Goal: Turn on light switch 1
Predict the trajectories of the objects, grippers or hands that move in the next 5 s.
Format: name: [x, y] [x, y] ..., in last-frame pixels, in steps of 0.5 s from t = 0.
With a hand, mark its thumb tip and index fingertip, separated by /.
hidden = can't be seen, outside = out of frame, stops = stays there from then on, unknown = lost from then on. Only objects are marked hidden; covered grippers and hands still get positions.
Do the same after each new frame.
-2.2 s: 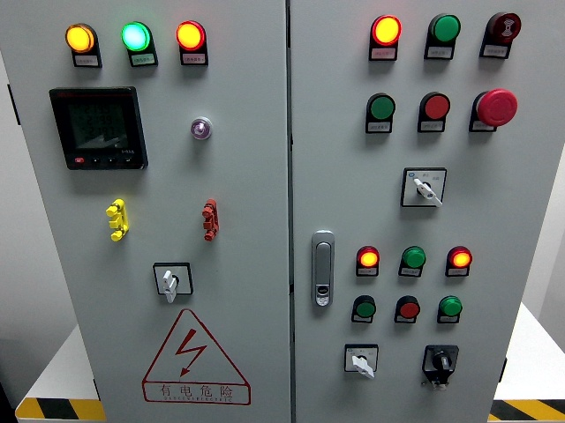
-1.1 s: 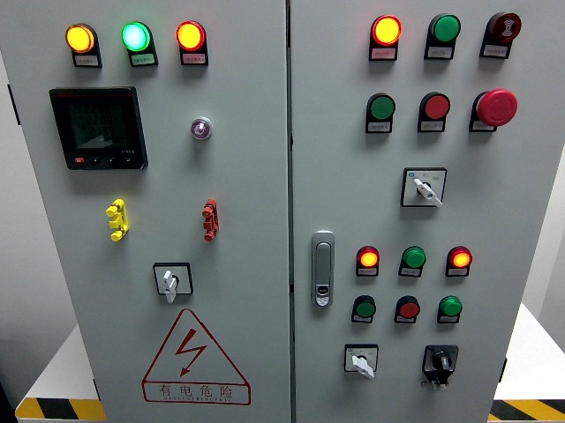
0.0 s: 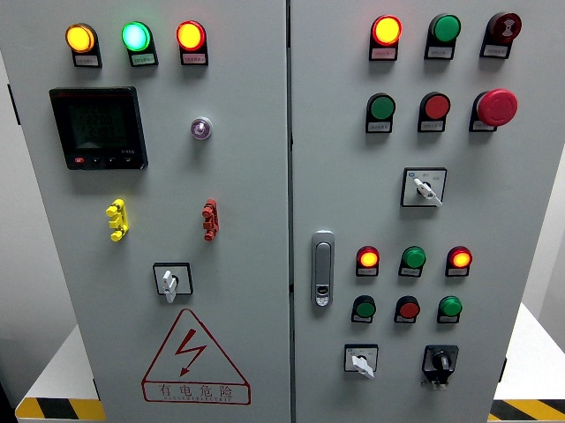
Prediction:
left hand: outside outside outside outside [145, 413]/[139, 397] [160, 369]/[159, 358] [170, 345]/[163, 348] [177, 328]/[178, 340] [173, 303]/[173, 318] [167, 286]/[166, 303] [171, 283]/[165, 297]

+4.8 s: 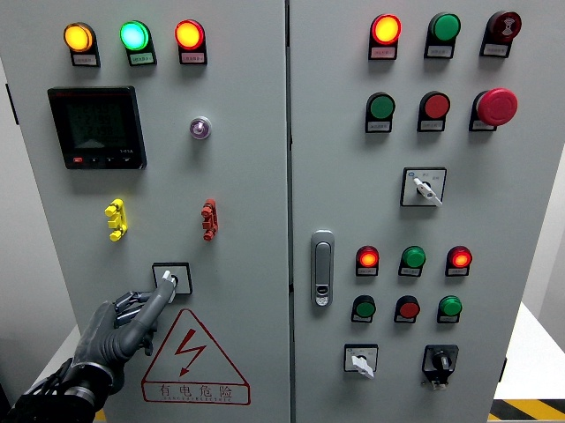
robot's left hand: [153, 308] [153, 306] [154, 300] [152, 301] [154, 298] [156, 296] stops

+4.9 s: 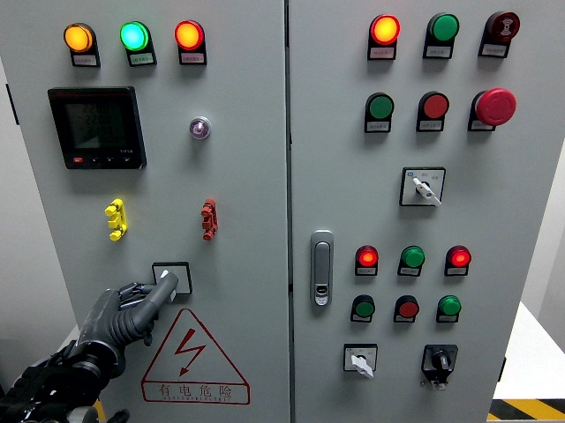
left hand: [172, 277]/[166, 291] [167, 272]/[165, 292] [165, 273]/[165, 293] [168, 273]/[165, 293] [178, 277]/[164, 294] [171, 294]/[154, 307] [153, 327]/[148, 335] outside outside outside outside

